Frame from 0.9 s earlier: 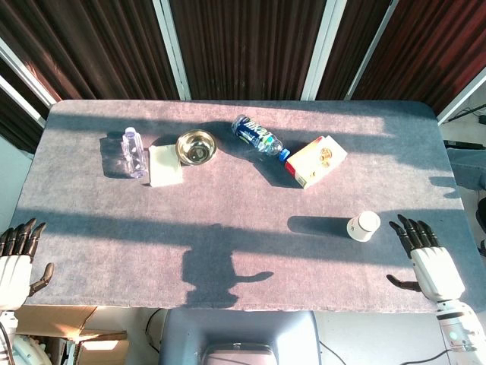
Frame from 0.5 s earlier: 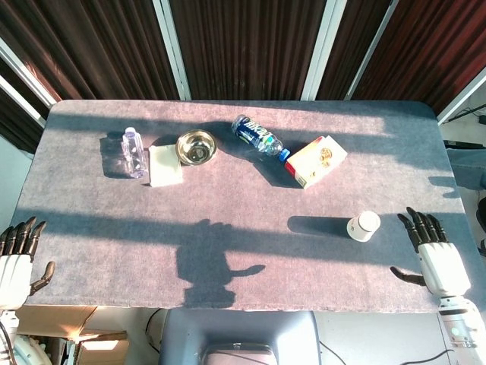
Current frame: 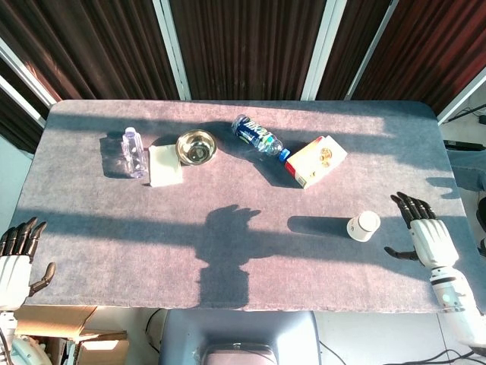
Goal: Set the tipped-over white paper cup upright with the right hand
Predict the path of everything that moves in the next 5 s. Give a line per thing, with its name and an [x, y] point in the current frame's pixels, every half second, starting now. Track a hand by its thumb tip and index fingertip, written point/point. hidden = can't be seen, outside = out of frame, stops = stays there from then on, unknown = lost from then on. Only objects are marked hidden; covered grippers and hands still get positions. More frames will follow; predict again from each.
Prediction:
white paper cup: [363, 227] [363, 227] [363, 227] [363, 227] [356, 227] [324, 232] [322, 233] [327, 228] [328, 223] [324, 217] [324, 217]
right robot hand: [385, 249]/[391, 196] [368, 243]/[367, 198] [359, 238]/[355, 204] [357, 232]/[357, 213] [351, 231]/[353, 217] [324, 235]/[325, 220] [324, 238]/[321, 221] [334, 243]/[327, 211] [332, 240]/[325, 207] [322, 230]/[317, 205] [321, 230]/[315, 205]

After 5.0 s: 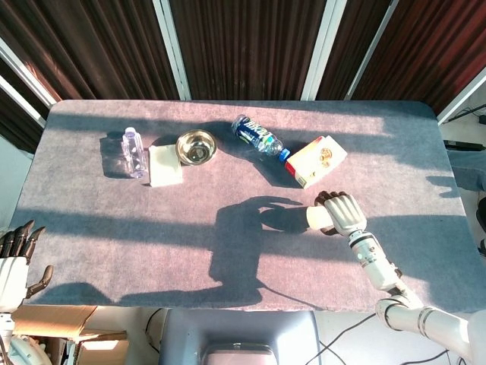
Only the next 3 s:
white paper cup: [324, 217] [316, 221] [303, 229] [302, 236] [306, 242] stops
right robot hand: [321, 230]/[315, 205] [312, 230]/[311, 211] [303, 238]/[303, 215] [304, 247]/[299, 221] [309, 252]/[302, 225] [317, 258]/[306, 211] [341, 263]/[332, 209]

